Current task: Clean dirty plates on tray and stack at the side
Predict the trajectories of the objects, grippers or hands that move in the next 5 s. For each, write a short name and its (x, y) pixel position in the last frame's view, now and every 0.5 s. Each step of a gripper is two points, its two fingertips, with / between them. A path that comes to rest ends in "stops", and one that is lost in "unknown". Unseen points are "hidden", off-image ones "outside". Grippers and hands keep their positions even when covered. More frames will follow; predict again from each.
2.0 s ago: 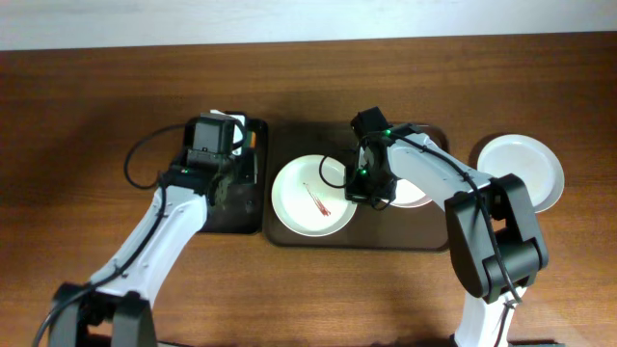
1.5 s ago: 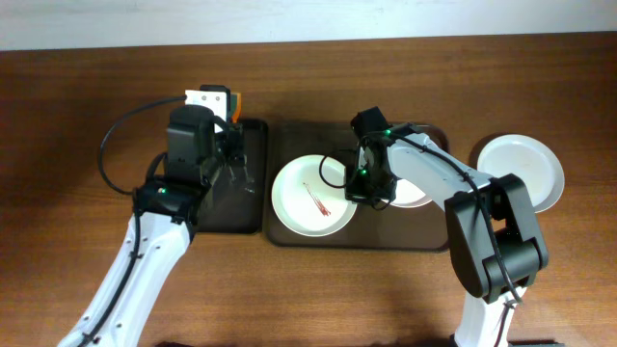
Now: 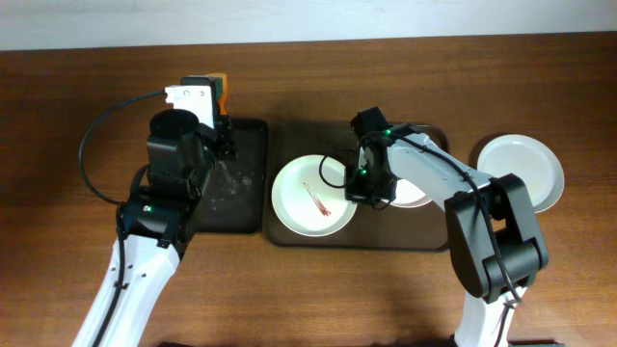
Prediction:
orange and green sponge: (215, 98) (222, 121) (237, 182) (261, 173) (306, 180) (323, 191) (330, 198) (333, 199) (324, 202) (306, 183) (302, 183)
robot's left gripper: (215, 106)/(215, 106) (221, 131)/(221, 131) (238, 184)/(238, 184) (258, 163)/(258, 163) (314, 190)/(314, 190) (330, 197)/(330, 197) (335, 202)/(335, 202) (339, 203)/(339, 203) (331, 211)/(331, 211) (303, 184)/(303, 184) (298, 183)/(298, 183)

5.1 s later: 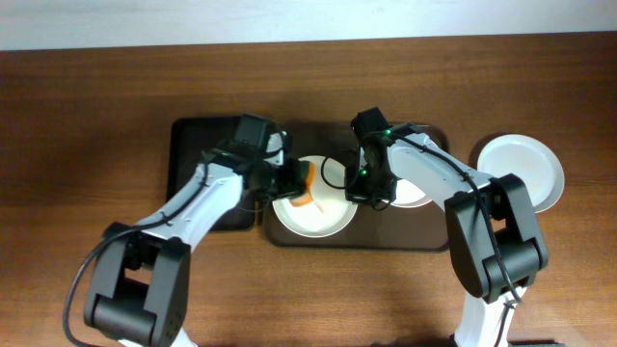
orange and green sponge: (302, 184) (321, 208) (320, 208) (308, 197) (276, 181) (234, 181) (235, 192) (237, 208) (240, 214) stops
cream white plate: (314, 197) (316, 198) (316, 196) (315, 195) (314, 195) (317, 194) (334, 178) (358, 158) (360, 146) (363, 134) (413, 134)
robot's left gripper: (305, 187)/(305, 187) (326, 211)/(326, 211) (324, 211)/(324, 211) (313, 202)/(313, 202) (282, 177)/(282, 177) (227, 182)/(227, 182) (229, 186)/(229, 186) (233, 212)/(235, 212) (246, 225)/(246, 225) (236, 201)/(257, 202) (232, 205)/(256, 206)
robot's right gripper: (355, 203)/(356, 203) (355, 204)/(356, 204) (355, 204)/(356, 204) (355, 203)/(356, 204) (353, 204)/(360, 204) (355, 202)/(355, 202) (377, 173)/(378, 173) (395, 151)/(395, 151) (389, 142)/(389, 142) (392, 131)/(392, 131) (462, 146)/(462, 146)

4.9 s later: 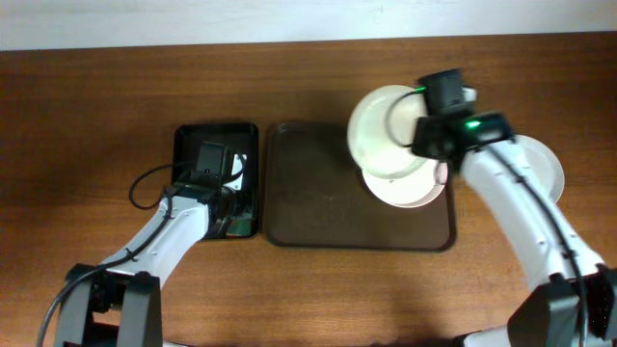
cream white plate: (390, 132) (503, 141) (547, 180) (573, 193) (594, 205) (595, 203) (594, 202) (593, 202) (584, 212) (561, 185) (533, 169)
robot's right gripper: (440, 142)/(440, 142) (540, 170)/(540, 170) (562, 177)/(574, 195) (480, 171)/(497, 182) (544, 162)/(562, 175) (555, 181)/(573, 193) (541, 185)/(556, 195) (543, 187)/(552, 193) (545, 189)/(545, 189) (530, 154)/(530, 154) (497, 147)/(505, 150)

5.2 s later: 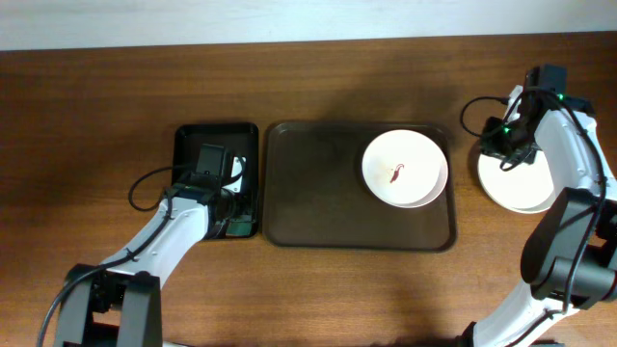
orange and green sponge: (240, 215) (240, 215) (240, 215) (239, 211) (238, 208) (238, 202) (235, 181) (218, 144) (215, 134) stops
pinkish white plate: (405, 169) (405, 169) (405, 169) (391, 169) (368, 175) (343, 187) stops
robot's left gripper: (230, 206)/(257, 207) (230, 203)/(257, 205) (231, 208)/(256, 209) (244, 209)/(244, 209) (234, 201)/(241, 202) (240, 213)/(240, 213) (235, 181)/(235, 181) (216, 146)/(216, 146) (214, 136)/(214, 136) stops
robot's right gripper: (482, 150)/(493, 154) (438, 172)/(450, 178) (430, 186)/(443, 191) (431, 194)/(442, 197) (397, 194)/(399, 194) (383, 197)/(385, 198) stops

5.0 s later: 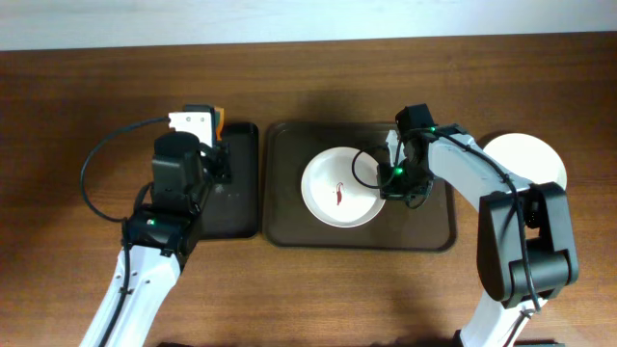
orange and green sponge: (213, 131) (233, 171) (268, 169) (319, 171) (345, 181) (345, 186) (340, 187) (340, 190) (324, 175) (255, 168) (232, 189)
robot's left gripper: (212, 137)/(212, 137) (228, 184)/(228, 184) (272, 156)/(272, 156) (326, 173)/(326, 173) (351, 182)/(351, 182) (345, 187)/(345, 187) (331, 176)/(331, 176) (344, 191)/(344, 191) (321, 177)/(321, 177) (251, 164)/(251, 164) (232, 193)/(233, 193)

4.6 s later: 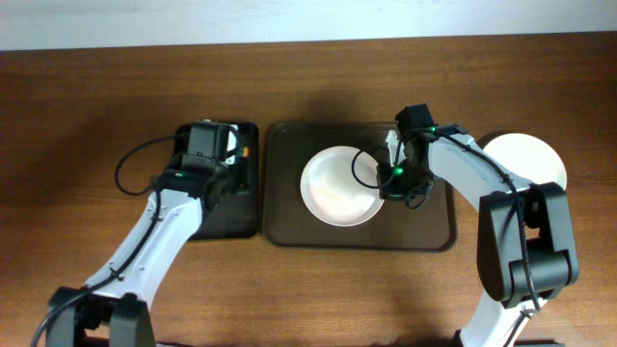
orange and green sponge: (238, 167) (230, 195) (231, 193) (232, 192) (232, 192) (232, 192) (232, 192) (231, 192) (228, 192) stops
large dark brown tray: (359, 186) (359, 186) (359, 186) (359, 186) (359, 186) (359, 186) (359, 186) (356, 186) (350, 186) (344, 186) (344, 186)
pinkish white plate: (343, 186) (343, 186) (343, 186) (343, 186) (343, 186) (343, 186) (343, 186) (341, 186) (335, 187) (329, 187) (329, 187)
robot's left gripper: (237, 171)/(237, 171) (222, 192)/(243, 192) (228, 185)/(241, 185) (219, 192)/(243, 193) (232, 199)/(236, 199) (185, 186)/(221, 183) (172, 194)/(202, 184) (165, 202)/(196, 192) (149, 210)/(182, 195) (148, 211)/(183, 194) (156, 182)/(193, 169)
robot's right gripper: (382, 197)/(385, 197) (382, 197)/(385, 197) (382, 197)/(385, 197) (382, 198)/(385, 198) (380, 199)/(388, 199) (359, 170)/(367, 170) (298, 172)/(299, 172) (276, 189)/(279, 188) (266, 193)/(270, 193) (253, 200)/(259, 199) (303, 161)/(315, 159)

